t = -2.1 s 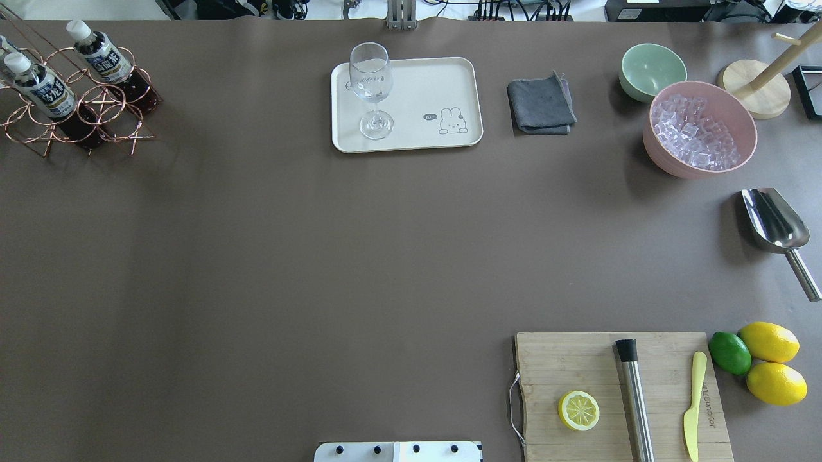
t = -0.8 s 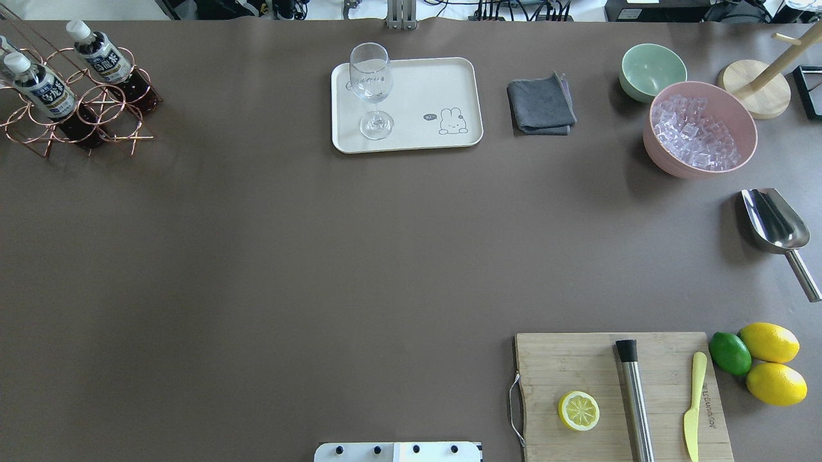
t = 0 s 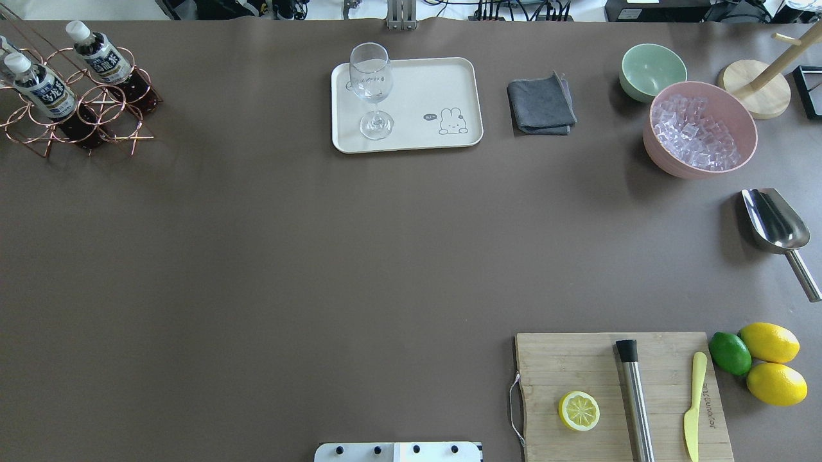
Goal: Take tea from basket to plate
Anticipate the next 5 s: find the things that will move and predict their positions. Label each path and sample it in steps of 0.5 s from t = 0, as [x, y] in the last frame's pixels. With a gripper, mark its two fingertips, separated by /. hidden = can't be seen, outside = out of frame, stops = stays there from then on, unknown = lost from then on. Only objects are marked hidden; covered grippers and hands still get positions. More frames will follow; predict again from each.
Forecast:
copper wire basket: [67, 92] [67, 92] [67, 92] [67, 92] [67, 93] [66, 93] [66, 93] [50, 102] [55, 105] [195, 165] [264, 229]
tea bottle with white cap: [114, 68] [114, 68] [114, 68] [114, 68] [114, 68] [113, 68] [112, 68] [98, 77] [104, 76] [258, 125] [339, 190]
tea bottle with white cap: [57, 103] [57, 103] [57, 103] [57, 103] [56, 103] [56, 103] [55, 104] [35, 111] [38, 116] [186, 180] [259, 246]
tea bottle with white cap: [18, 69] [18, 69] [18, 69] [18, 69] [18, 69] [17, 70] [16, 70] hidden [8, 72] [140, 119] [210, 176]
left gripper: outside outside outside outside outside outside outside outside outside [153, 109]/[153, 82] [198, 145]/[199, 118]

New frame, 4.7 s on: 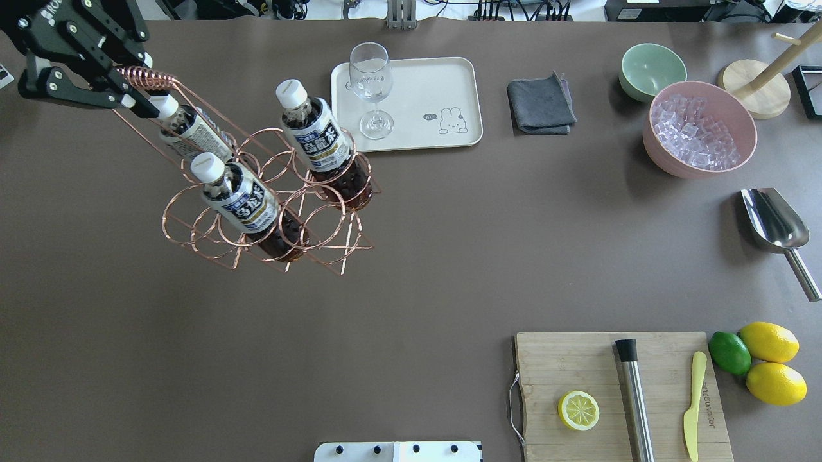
copper wire basket: [258, 193] [267, 248] [284, 291] [350, 262] [396, 281] [388, 276] stops
tea bottle with white cap: [326, 148] [345, 211] [368, 261] [419, 233] [459, 252] [447, 247] [441, 243] stops
tea bottle with white cap: [252, 209] [262, 264] [280, 308] [346, 281] [392, 300] [386, 298] stops
tea bottle with white cap: [200, 141] [214, 193] [234, 236] [296, 220] [347, 244] [336, 241] [330, 239] stops
left gripper: [153, 109]/[153, 82] [220, 163]/[222, 136] [288, 215]/[290, 188] [351, 248]/[356, 224] [371, 236]/[375, 213] [374, 231]/[377, 208] [375, 227]/[378, 205] stops
right gripper: outside outside outside [764, 170]/[787, 155] [640, 178]/[659, 157] [604, 193]/[625, 169] [582, 202]/[603, 178] [549, 219]/[569, 191] [502, 244]/[522, 203] [476, 252]/[498, 206] [459, 253]/[484, 204]

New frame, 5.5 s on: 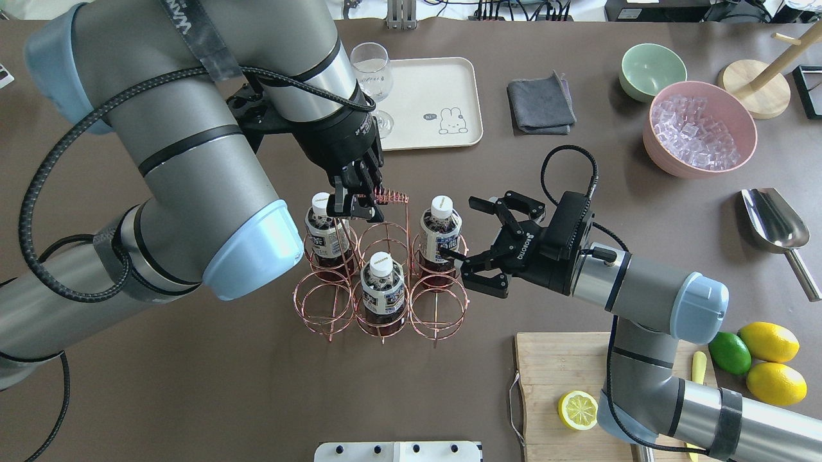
tea bottle with white cap: [439, 240] [439, 241] [439, 242] [439, 244] [439, 244] [439, 244] [439, 244] [441, 242] [444, 234] [450, 212] [464, 183]
right gripper: [443, 254]/[470, 203] [433, 241]/[462, 193] [429, 231]/[458, 189] [428, 224]/[456, 187] [426, 221]/[455, 184] [425, 223]/[451, 188] [423, 228]/[445, 198] [428, 223]/[446, 201] [434, 210]/[450, 193] [448, 184]/[464, 164] [468, 151]/[485, 131]

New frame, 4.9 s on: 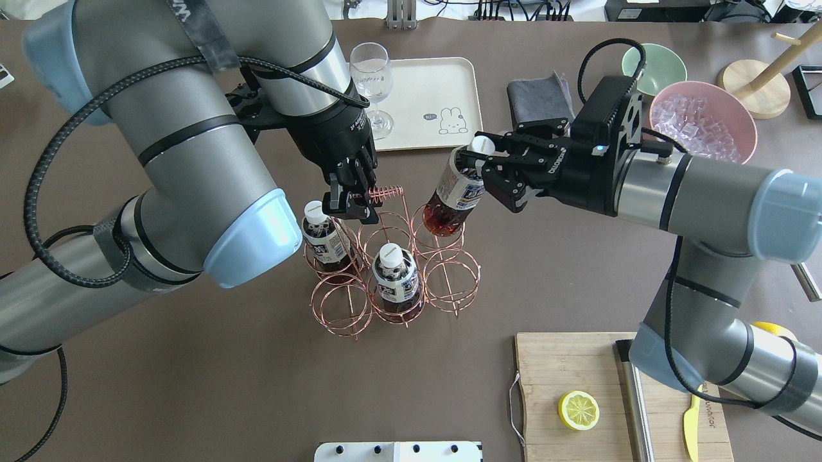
copper wire basket: [392, 264] [380, 267] [367, 254] [331, 190] [211, 169] [127, 153] [65, 140] [54, 131] [47, 115] stops
tea bottle with white cap: [457, 189] [497, 154] [500, 140] [493, 103] [474, 56] [460, 52] [451, 66] [447, 73] [440, 85] stops
tea bottle with white cap: [397, 282] [380, 287] [366, 271] [327, 210] [203, 183] [108, 163] [31, 147] [20, 139] [17, 125] stops
tea bottle with white cap: [327, 240] [327, 234] [315, 218] [275, 155] [162, 128] [80, 111] [19, 99] [9, 93] [5, 84] stops
left gripper: [369, 219]/[371, 196] [360, 211]/[364, 188] [335, 191]/[339, 169] [272, 145]/[275, 122] [126, 88]/[129, 63] outside outside outside outside outside outside
right gripper: [462, 158]/[479, 137] [496, 117]/[514, 96] [498, 103]/[514, 83] [490, 66]/[507, 49] [468, 21]/[483, 11] [454, 18]/[469, 9] [444, 33]/[460, 20] [440, 40]/[457, 27] [431, 54]/[455, 37] [424, 60]/[464, 34] [436, 76]/[474, 43]

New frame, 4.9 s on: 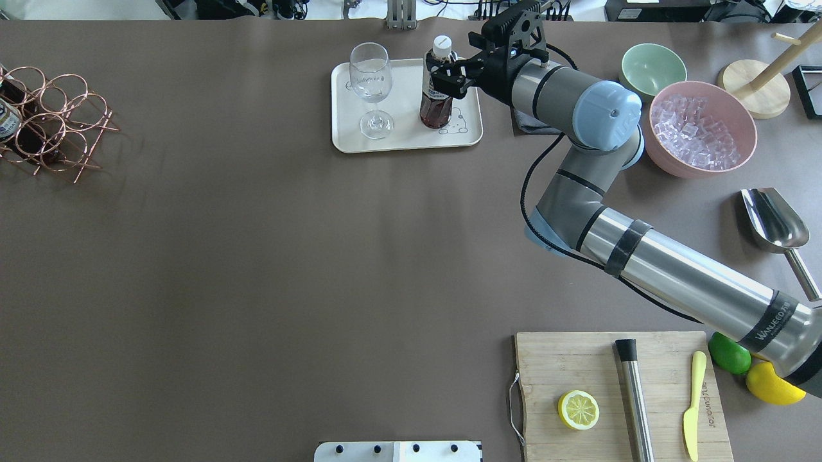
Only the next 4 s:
right gripper: [432, 71]/[470, 37] [464, 113]/[502, 81] [504, 155]/[538, 126] [597, 188]/[609, 179] [692, 218]/[695, 205] outside outside outside outside

